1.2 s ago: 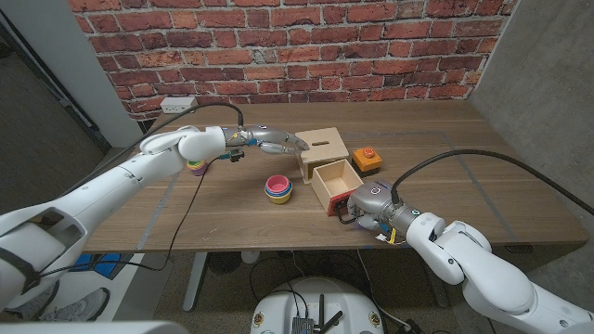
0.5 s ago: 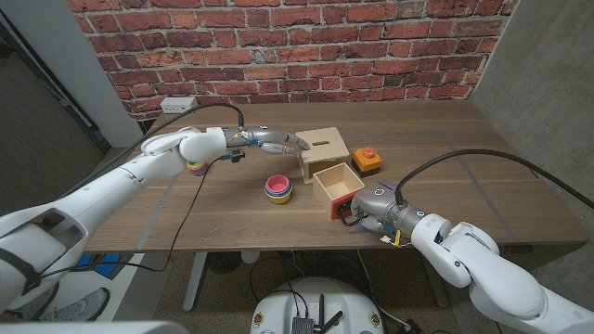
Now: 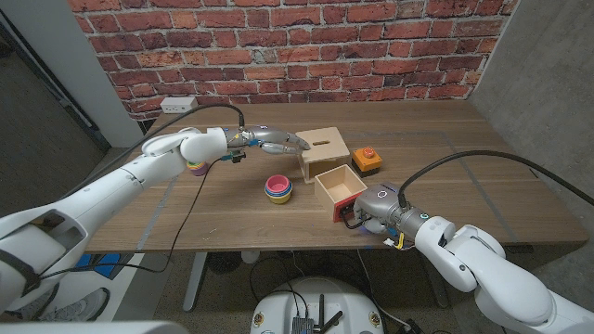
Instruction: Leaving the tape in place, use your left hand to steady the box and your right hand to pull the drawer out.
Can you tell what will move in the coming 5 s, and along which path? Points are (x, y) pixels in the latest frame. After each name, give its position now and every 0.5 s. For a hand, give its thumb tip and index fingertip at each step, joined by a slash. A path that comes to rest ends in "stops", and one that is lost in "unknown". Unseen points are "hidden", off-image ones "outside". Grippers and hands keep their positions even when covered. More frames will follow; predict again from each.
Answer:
left robot hand: (298, 151)/(310, 148) (297, 152)/(310, 149) (296, 153)/(309, 149) (296, 154)/(309, 149) (296, 153)/(308, 149) (297, 148)/(310, 146) (295, 142)/(308, 137) (293, 137)/(305, 132) (290, 133)/(303, 125) (284, 127)/(296, 119) (278, 123)/(286, 113)
right robot hand: (361, 223)/(357, 218) (361, 223)/(357, 218) (360, 224)/(356, 219) (360, 228)/(352, 218) (361, 230)/(351, 217) (361, 231)/(353, 214) (361, 226)/(356, 209) (363, 218)/(359, 200) (365, 204)/(362, 184) (366, 192)/(366, 168) (361, 179)/(365, 155)

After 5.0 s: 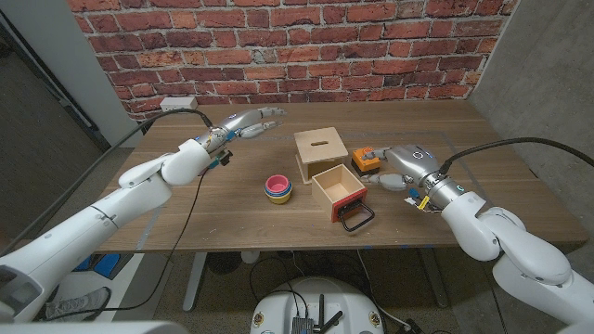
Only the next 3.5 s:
left robot hand: (278, 123)/(286, 113) (268, 120)/(276, 108) (258, 116)/(266, 103) (251, 113)/(257, 100) (248, 114)/(252, 100) (246, 116)/(247, 102) (243, 120)/(242, 105) (240, 124)/(238, 109)
right robot hand: (361, 179)/(365, 155) (361, 167)/(365, 146) (360, 154)/(366, 136) (361, 141)/(370, 124) (362, 131)/(371, 116) (363, 126)/(372, 110) (367, 126)/(373, 110) (371, 127)/(374, 110)

